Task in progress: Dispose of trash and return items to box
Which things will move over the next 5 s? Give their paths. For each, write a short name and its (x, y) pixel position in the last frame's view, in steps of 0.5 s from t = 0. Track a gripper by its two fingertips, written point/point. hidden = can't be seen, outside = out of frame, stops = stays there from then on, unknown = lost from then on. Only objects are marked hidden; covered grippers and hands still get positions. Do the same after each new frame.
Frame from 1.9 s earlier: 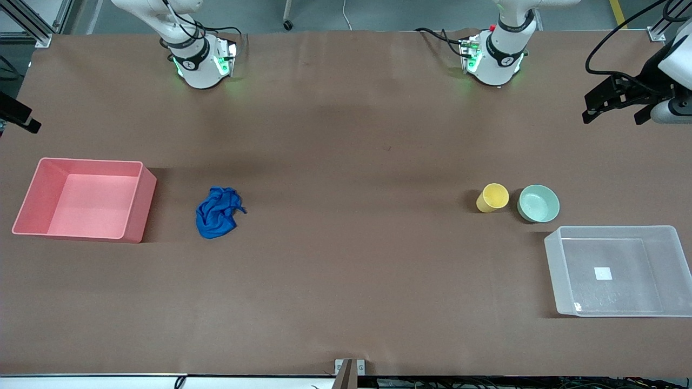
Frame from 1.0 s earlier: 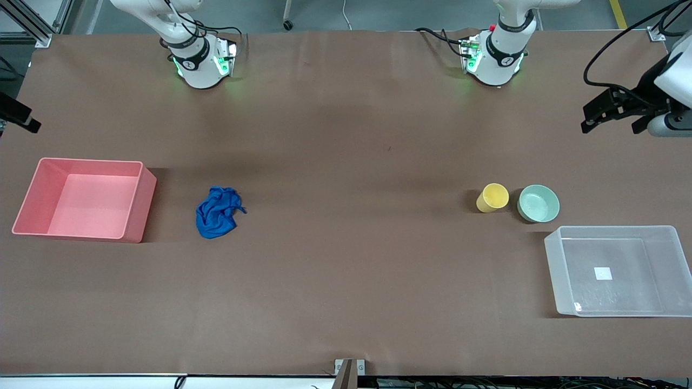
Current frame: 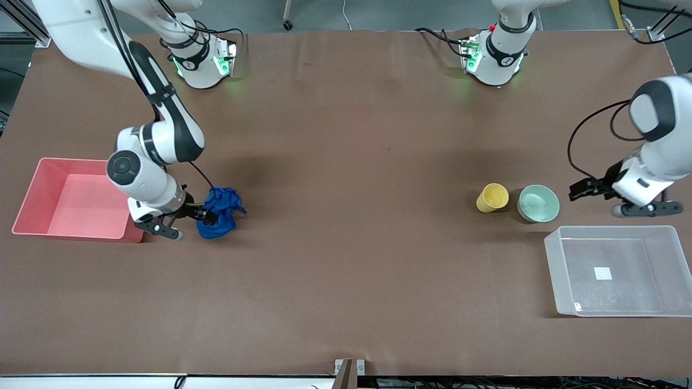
blue crumpled cloth: (218, 212) (218, 212) (218, 212) (191, 206) (119, 199) (79, 201) (98, 208) (105, 211) stops
mint green bowl: (538, 203) (538, 203) (538, 203) (541, 204) (548, 206) (571, 216) (598, 240) (592, 262) (587, 275) stops
robot's left gripper: (572, 198)/(604, 197) (552, 208)/(580, 206) (539, 205)/(563, 204) (545, 207)/(555, 206) (554, 209)/(556, 209) (584, 213)/(585, 213) (618, 253)/(619, 253) (613, 273)/(614, 273) (598, 278)/(603, 279) (614, 280)/(639, 281) (609, 249)/(644, 251)
robot's right gripper: (186, 214)/(212, 222) (196, 220)/(220, 227) (205, 220)/(216, 223) (197, 211)/(201, 212) (123, 199)/(128, 200) (50, 215)/(55, 214) (84, 212)/(98, 210) (58, 200)/(91, 201) (5, 152)/(46, 156) outside/(35, 128) outside/(23, 122)

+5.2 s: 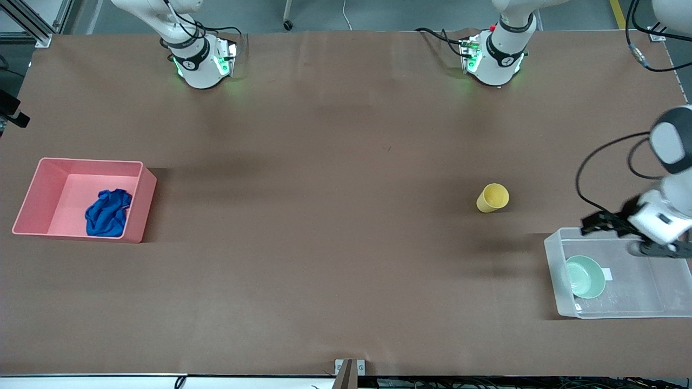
yellow cup: (493, 198) (493, 198) (493, 198) (493, 198) (493, 198) (496, 202) (514, 213) (552, 231) (584, 257) (594, 273) (587, 276)
robot's left gripper: (584, 233)/(616, 234) (529, 203)/(558, 206) (506, 195)/(533, 198) (499, 198)/(524, 201) (498, 200)/(509, 202) (502, 202)/(503, 202) (520, 213)/(521, 213) (576, 240)/(577, 240) (622, 270)/(623, 271) (602, 274)/(604, 274) (601, 279)/(623, 284)

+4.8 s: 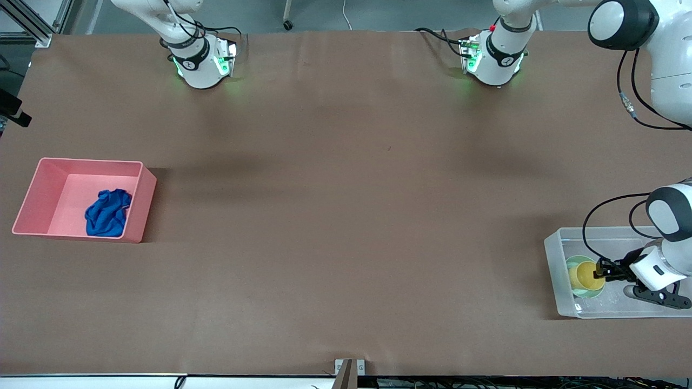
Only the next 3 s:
robot's left gripper: (596, 276)/(605, 278) (617, 272)/(653, 280) (612, 233)/(655, 240) (605, 168)/(655, 175) (614, 130)/(670, 137) (612, 108)/(666, 114) (592, 109)/(643, 112)

